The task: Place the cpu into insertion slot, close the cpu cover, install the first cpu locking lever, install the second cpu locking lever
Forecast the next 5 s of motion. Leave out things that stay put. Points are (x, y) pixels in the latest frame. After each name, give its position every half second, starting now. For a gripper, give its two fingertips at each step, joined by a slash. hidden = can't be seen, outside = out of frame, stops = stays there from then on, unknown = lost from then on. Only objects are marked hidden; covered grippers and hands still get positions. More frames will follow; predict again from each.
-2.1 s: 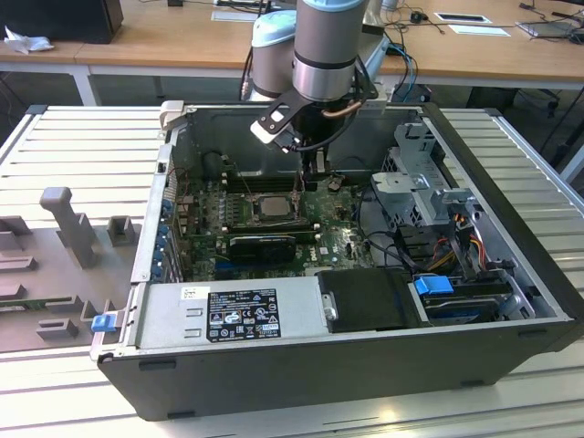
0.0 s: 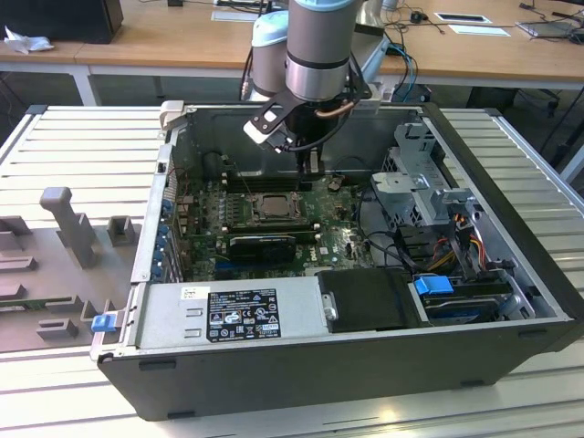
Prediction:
gripper: (304, 191)/(304, 191) (298, 191)/(298, 191) (292, 192)/(292, 192) (288, 192)/(288, 192) (285, 192)/(285, 192) (284, 192)/(284, 192) (283, 192)/(283, 191) (284, 190)/(284, 189) (284, 188)/(284, 188) (284, 185)/(284, 185) (284, 183)/(284, 183)

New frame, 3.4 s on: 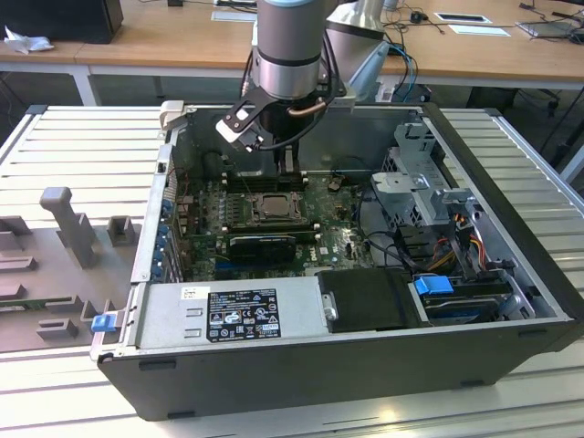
gripper: (284, 190)/(284, 190) (284, 188)/(284, 188) (284, 186)/(284, 186) (284, 183)/(284, 183) (284, 181)/(284, 181) (285, 178)/(285, 178) (285, 177)/(285, 176) (285, 175)/(285, 175) (285, 173)/(285, 173) stops

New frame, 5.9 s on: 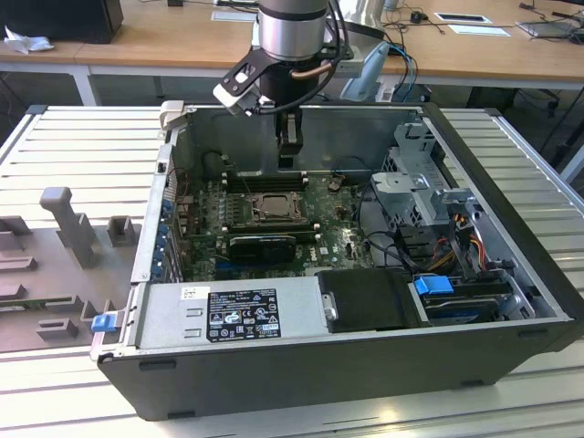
gripper: (285, 167)/(285, 167) (286, 166)/(286, 166) (286, 164)/(286, 163) (286, 162)/(286, 162) (285, 161)/(285, 160) (279, 161)/(279, 161) (274, 161)/(274, 161) (269, 161)/(269, 161) (266, 161)/(266, 161) stops

